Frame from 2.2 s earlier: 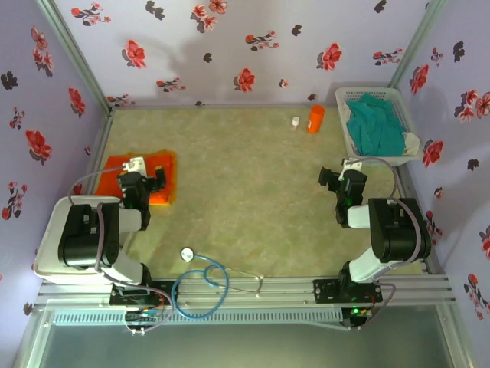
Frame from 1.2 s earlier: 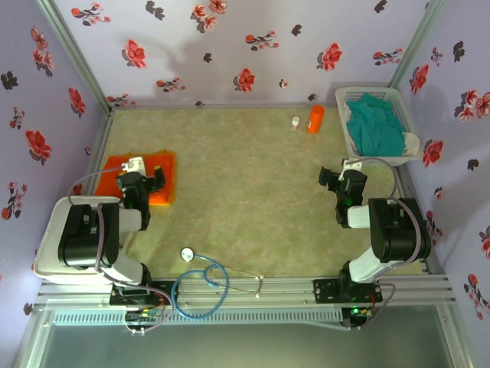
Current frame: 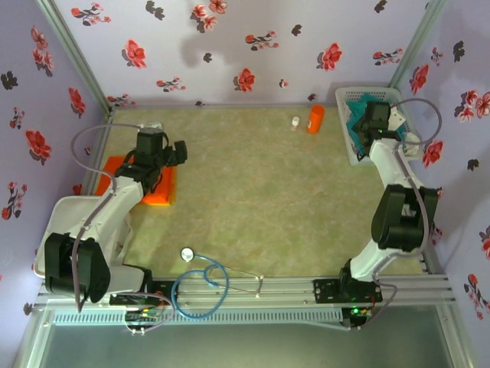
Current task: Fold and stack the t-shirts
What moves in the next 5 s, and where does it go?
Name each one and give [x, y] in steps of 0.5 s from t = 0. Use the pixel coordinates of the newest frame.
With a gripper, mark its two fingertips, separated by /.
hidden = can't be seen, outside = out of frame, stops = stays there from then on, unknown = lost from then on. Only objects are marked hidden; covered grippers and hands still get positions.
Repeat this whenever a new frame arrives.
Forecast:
teal t-shirt: [374, 126] [374, 126] [374, 126] [374, 121] [373, 117] [336, 145] [300, 173] [270, 196] [265, 192] [250, 180] [235, 166]
robot's left gripper: [151, 151]/[178, 146] [187, 178]/[213, 178] [195, 184]/[220, 186] [196, 185]/[221, 187] [198, 182]/[223, 183] [187, 169]/[212, 167] [202, 181]/[224, 182] [224, 188]/[242, 192] [233, 180]/[239, 182] [227, 150]/[227, 150] [236, 129]/[236, 129]
robot's right gripper: [366, 128]/[387, 146] [368, 125]/[384, 141] [366, 132]/[377, 140] [371, 131]/[371, 131] [379, 106]/[379, 106] [303, 158]/[307, 158] [271, 170]/[301, 173] [298, 190]/[317, 197] [293, 210]/[295, 210] [297, 182]/[311, 188] [265, 185]/[286, 192]

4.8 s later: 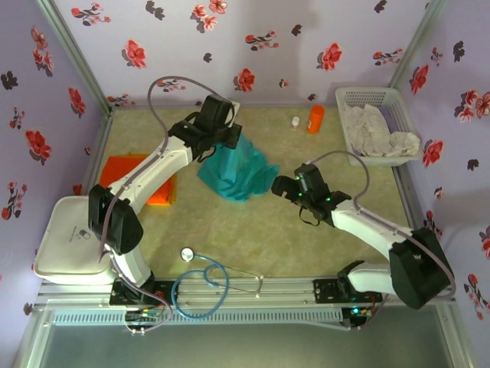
teal t-shirt: [236, 169] [233, 162] [233, 158] [234, 153] [247, 152] [262, 151] [259, 170] [249, 174] stops
robot's left gripper: [233, 131]/[233, 131] [234, 118]/[234, 118] [228, 113]/[228, 113] [226, 107]/[226, 107] [218, 103]/[218, 103] [215, 113]/[215, 113] [183, 159]/[183, 159] [171, 180]/[187, 176] [176, 211]/[192, 207] [187, 214]/[204, 211] [190, 213]/[193, 212]
robot's right gripper: [278, 185]/[299, 194] [253, 182]/[271, 189] [256, 181]/[266, 186] [250, 180]/[255, 183] [273, 172]/[273, 172] [328, 138]/[328, 138] [293, 120]/[294, 120] [290, 159]/[314, 164] [313, 187]/[332, 199] [327, 175]/[342, 187] [329, 173]/[329, 173]

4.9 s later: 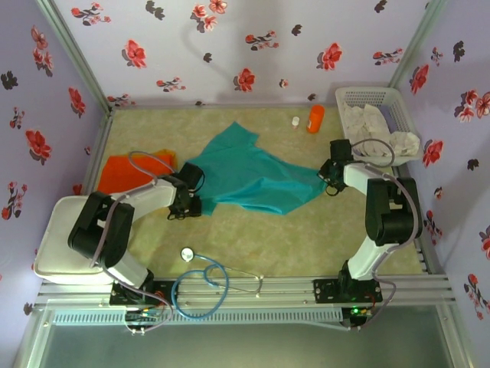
teal t-shirt: [249, 175] [256, 165] [258, 165] [259, 166] [259, 166] [256, 167] stops
robot's left gripper: [188, 214]/[196, 213] [197, 210]/[197, 210] [201, 208]/[215, 208] [221, 209]/[234, 211] [228, 206]/[228, 206] [217, 203]/[217, 203] [205, 207]/[205, 207] stops
robot's right gripper: [328, 177]/[329, 178] [334, 134]/[334, 134] [310, 135]/[332, 149] [320, 169]/[338, 184] [312, 185]/[327, 196] [301, 188]/[305, 191] [302, 170]/[302, 170] [287, 147]/[305, 157] [305, 172]/[322, 181] [297, 179]/[309, 185] [294, 183]/[294, 183]

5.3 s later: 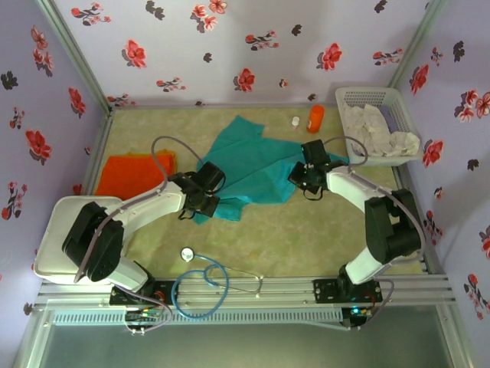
teal t-shirt: [256, 169] [252, 161] [252, 161] [252, 161] [251, 161] [250, 161] [250, 162] [249, 162] [250, 163] [252, 169] [259, 183]
robot's left gripper: [205, 206]/[205, 206] [201, 206]/[201, 206] [197, 205]/[197, 205] [196, 207]/[196, 207] [196, 208]/[196, 208] [196, 207]/[196, 207] [198, 208]/[198, 208] [199, 208]/[199, 208] [195, 204]/[195, 204] [185, 201]/[185, 201] [182, 203]/[182, 203]
robot's right gripper: [295, 181]/[295, 181] [285, 135]/[285, 135] [277, 146]/[293, 151] [286, 172]/[305, 180] [299, 155]/[312, 165] [285, 160]/[298, 166] [283, 166]/[296, 169] [280, 166]/[287, 167] [290, 165]/[290, 165] [305, 174]/[305, 174] [331, 202]/[331, 202]

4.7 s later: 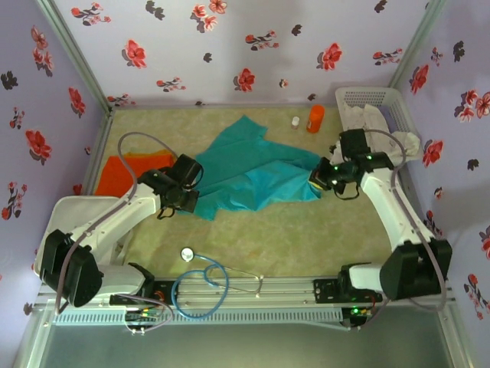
teal t-shirt: [252, 173] [264, 189] [265, 201] [261, 193] [258, 186] [255, 180] [257, 177] [259, 174] stops
robot's left gripper: [184, 201]/[184, 201] [181, 206]/[181, 206] [169, 198]/[190, 201] [195, 177]/[213, 180] [204, 188]/[219, 191] [196, 194]/[212, 195] [206, 176]/[221, 176] [191, 182]/[207, 182] [176, 222]/[188, 219] [181, 231]/[192, 229] [181, 231]/[188, 229]
robot's right gripper: [311, 181]/[311, 181] [337, 210]/[343, 215] [333, 196]/[353, 208] [317, 188]/[334, 198] [303, 176]/[318, 186] [294, 149]/[311, 156] [304, 152]/[324, 161] [320, 195]/[338, 206] [326, 218]/[340, 227] [328, 225]/[338, 233] [327, 220]/[327, 220]

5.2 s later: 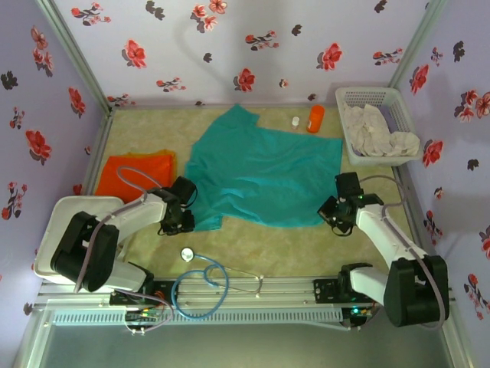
teal t-shirt: [259, 173] [258, 172] [257, 171] [257, 171] [257, 171] [257, 171] [258, 168] [258, 156] [258, 136] [256, 142] [256, 180]
robot's left gripper: [182, 231]/[188, 230] [182, 231]/[188, 230] [182, 230]/[187, 230] [184, 230]/[187, 229] [184, 230]/[187, 229] [186, 229]/[186, 229] [187, 223]/[187, 223] [181, 164]/[181, 164] [163, 95]/[163, 95] [147, 91]/[147, 91] [124, 107]/[124, 107]
robot's right gripper: [325, 218]/[325, 218] [314, 193]/[321, 199] [324, 199]/[335, 208] [321, 210]/[330, 217] [318, 207]/[324, 213] [321, 209]/[321, 209] [324, 201]/[324, 201] [331, 166]/[331, 166] [351, 113]/[351, 113] [381, 102]/[381, 102] [411, 127]/[411, 127]

